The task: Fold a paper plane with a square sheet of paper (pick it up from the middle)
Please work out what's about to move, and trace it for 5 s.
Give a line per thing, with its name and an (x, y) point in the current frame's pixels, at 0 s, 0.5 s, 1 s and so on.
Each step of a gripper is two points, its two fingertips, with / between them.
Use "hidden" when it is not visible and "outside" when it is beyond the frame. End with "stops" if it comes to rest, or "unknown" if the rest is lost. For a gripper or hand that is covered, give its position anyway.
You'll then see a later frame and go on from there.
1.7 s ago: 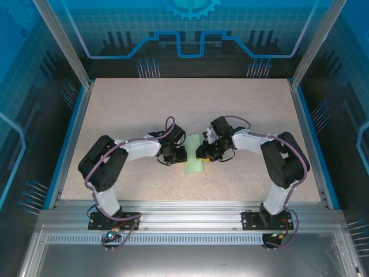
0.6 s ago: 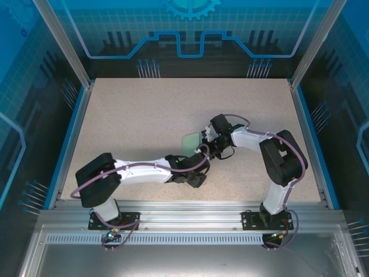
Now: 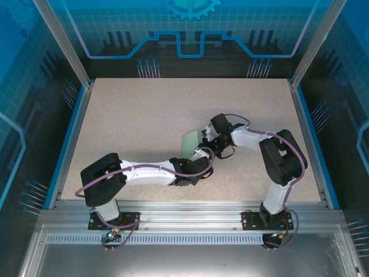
robot's left gripper: (189, 166)/(195, 170) (193, 165)/(193, 166) (190, 164)/(190, 164) (191, 162)/(191, 162) (187, 161)/(188, 161) (187, 155)/(187, 155) stops
robot's right gripper: (196, 157)/(197, 158) (196, 158)/(198, 159) (199, 155)/(204, 157) (192, 143)/(194, 143) (194, 147)/(197, 147) stops

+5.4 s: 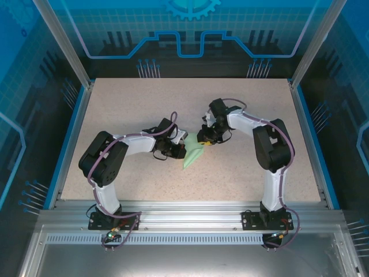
robot's right gripper: (198, 143)/(202, 144) (195, 140)/(199, 141) (197, 142)/(200, 143) (197, 142)/(200, 143) (196, 148)/(198, 149) (190, 151)/(192, 152) (191, 154)/(194, 155) (195, 149)/(197, 149) (197, 149)/(200, 150) (199, 149)/(201, 150) (190, 152)/(192, 153)

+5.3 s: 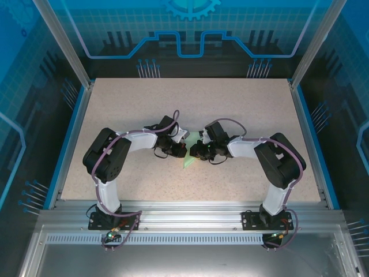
robot's right gripper: (190, 155)/(192, 156) (189, 157)/(191, 158) (188, 157)/(190, 158) (186, 161)/(188, 162) (182, 163)/(184, 164) (182, 163)/(184, 163) (180, 166)/(182, 166) (191, 152)/(193, 153) (190, 157)/(193, 158) (197, 152)/(200, 153) (198, 145)/(200, 147)

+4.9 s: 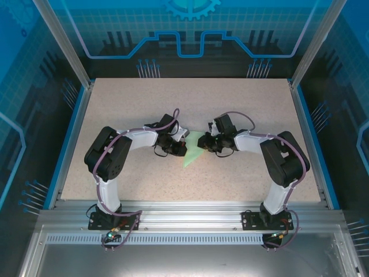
robot's left gripper: (185, 154)/(185, 154) (184, 154)/(186, 155) (178, 139)/(182, 140) (189, 147)/(190, 147) (188, 151)/(189, 151) (187, 151)/(188, 151) (186, 151)/(187, 151) (180, 151)/(183, 152) (182, 161)/(187, 163) (182, 165)/(188, 167) (183, 158)/(185, 159)
robot's right gripper: (198, 146)/(200, 147) (199, 149)/(201, 150) (198, 147)/(202, 148) (200, 146)/(205, 148) (198, 152)/(204, 154) (193, 149)/(199, 151) (192, 148)/(196, 150) (193, 149)/(195, 150) (193, 154)/(195, 155) (193, 154)/(196, 156) (189, 151)/(193, 152)

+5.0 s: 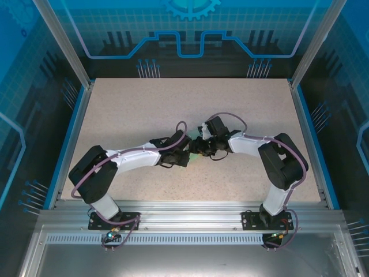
robot's left gripper: (183, 158)/(185, 159) (181, 157)/(183, 157) (180, 160)/(188, 163) (181, 159)/(188, 161) (181, 161)/(183, 161) (186, 159)/(186, 159) (186, 164)/(186, 164) (186, 162)/(187, 161) (185, 163)/(185, 163) (182, 163)/(186, 162) (184, 160)/(192, 163)

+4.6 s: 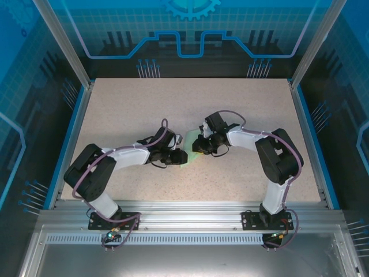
light green paper sheet: (193, 146) (195, 146) (195, 146) (194, 145) (194, 145) (195, 146) (196, 150) (194, 154) stops
robot's left gripper: (181, 161)/(186, 161) (183, 160)/(191, 163) (182, 160)/(187, 162) (182, 160)/(185, 162) (182, 159)/(184, 160) (185, 161)/(185, 161) (191, 165)/(191, 166) (189, 170)/(189, 170) (189, 169)/(189, 169) (185, 168)/(189, 169) (185, 169)/(186, 169)
robot's right gripper: (193, 151)/(195, 152) (192, 150)/(194, 151) (192, 150)/(194, 151) (193, 151)/(195, 152) (193, 151)/(194, 152) (192, 151)/(197, 152) (199, 148)/(207, 150) (194, 151)/(203, 154) (194, 156)/(199, 158) (195, 156)/(198, 157) (194, 155)/(197, 156)

